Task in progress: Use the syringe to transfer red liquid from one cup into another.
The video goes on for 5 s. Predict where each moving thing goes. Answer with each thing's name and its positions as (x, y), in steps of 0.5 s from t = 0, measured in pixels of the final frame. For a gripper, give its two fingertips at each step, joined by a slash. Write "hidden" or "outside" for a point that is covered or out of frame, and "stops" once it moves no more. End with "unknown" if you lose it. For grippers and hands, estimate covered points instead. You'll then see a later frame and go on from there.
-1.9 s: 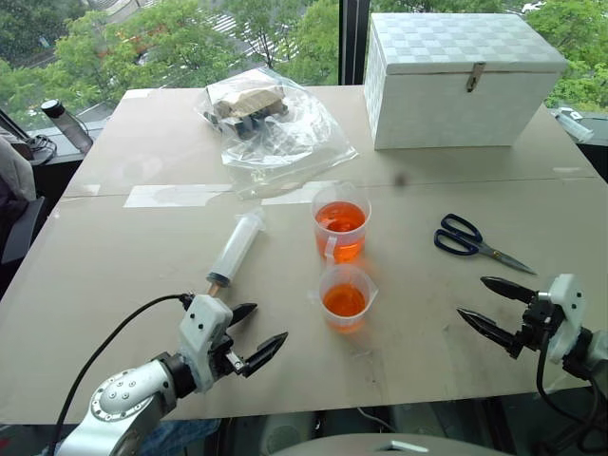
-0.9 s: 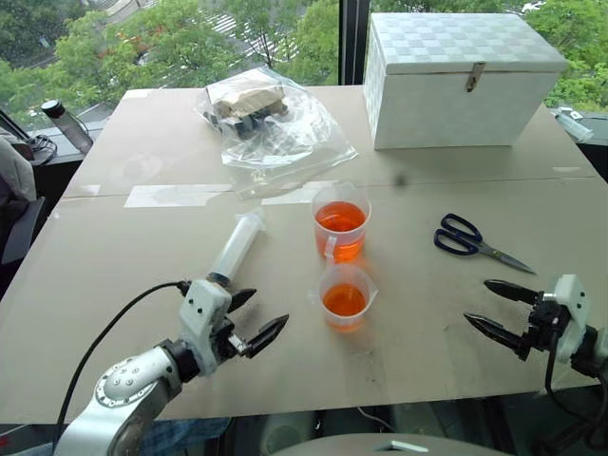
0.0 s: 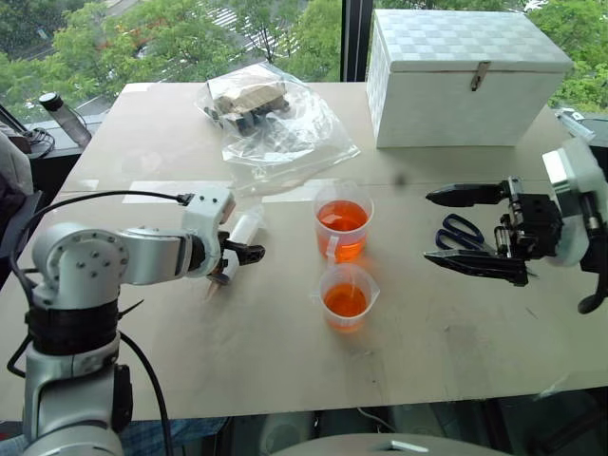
clear plastic syringe: (237, 249) (237, 249) (237, 249) (238, 234) (259, 174) (335, 125) (349, 154) (345, 165) (340, 168) (337, 164) (335, 161)
left gripper: (231, 237)/(264, 252) (227, 241)/(260, 248) (226, 243)/(258, 248) (231, 227)/(253, 231) (253, 157)/(279, 164) (330, 104)/(357, 122) (342, 134)/(368, 155) (339, 146)/(363, 167) (334, 150)/(358, 172) (332, 148)/(355, 170) (329, 147)/(351, 169)
right gripper: (426, 197)/(423, 255) (416, 197)/(408, 258) (408, 190)/(399, 255) (410, 181)/(398, 242) (426, 155)/(404, 194) (428, 82)/(398, 108) (420, 70)/(386, 98) (390, 82)/(359, 115) (365, 83)/(342, 122) (360, 88)/(344, 116) (355, 93)/(346, 111)

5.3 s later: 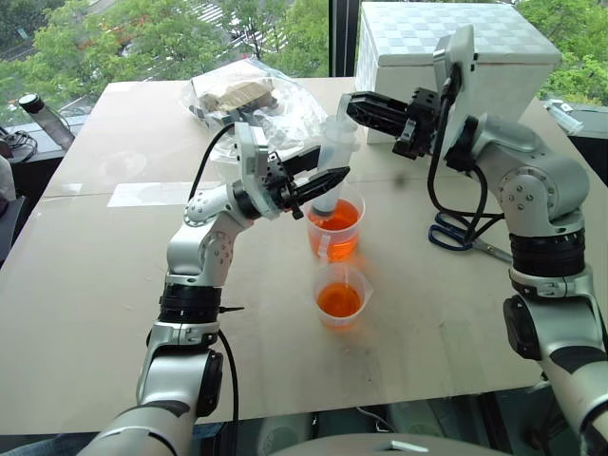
clear plastic syringe: (333, 160) (335, 158) (342, 161) (348, 148) (351, 121) (353, 111) (355, 112) (351, 109) (349, 99) (362, 171) (368, 222)
left gripper: (328, 146)/(350, 168) (328, 148)/(349, 169) (333, 153)/(354, 174) (339, 140)/(360, 161) (341, 114)/(365, 134) (343, 105)/(369, 124) (346, 106)/(372, 126) (344, 106)/(371, 126) (344, 98)/(369, 124) (354, 167)/(378, 200) (359, 216)/(382, 251)
right gripper: (351, 96)/(347, 108) (354, 90)/(348, 103) (371, 85)/(362, 109) (397, 96)/(384, 126) (423, 117)/(408, 146) (417, 111)/(397, 135) (400, 87)/(375, 107) (398, 74)/(375, 95) (441, 63)/(413, 76) (460, 79)/(442, 97) (453, 111)/(442, 135)

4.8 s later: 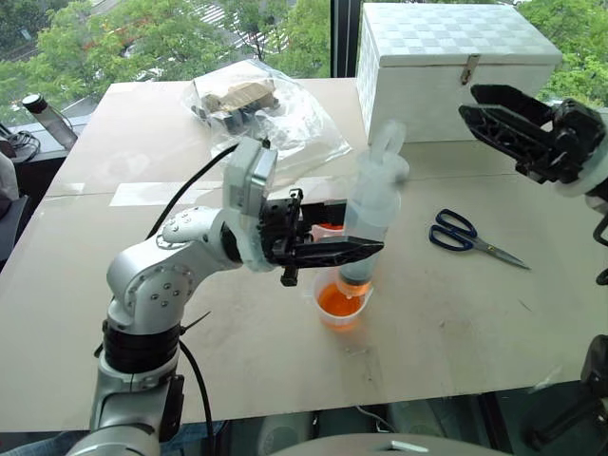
clear plastic syringe: (371, 214) (364, 235) (361, 244) (359, 244) (359, 249) (362, 246) (368, 234) (282, 177) (212, 249) (211, 254) (214, 256)
left gripper: (360, 209)/(384, 245) (358, 226)/(378, 259) (356, 234)/(375, 265) (356, 232)/(374, 263) (357, 233)/(374, 261) (360, 226)/(378, 255) (364, 214)/(385, 244) (281, 152)/(305, 171) (211, 226)/(235, 234) (220, 247)/(247, 263) (235, 271)/(266, 296)
right gripper: (471, 89)/(459, 109) (426, 143)/(417, 173) (396, 170)/(390, 197) (386, 186)/(381, 199) (389, 199)/(384, 210) (391, 206)/(385, 218) (423, 224)/(417, 250) (437, 229)/(432, 252) (442, 234)/(435, 253) (459, 258)/(447, 282) (476, 277)/(458, 306)

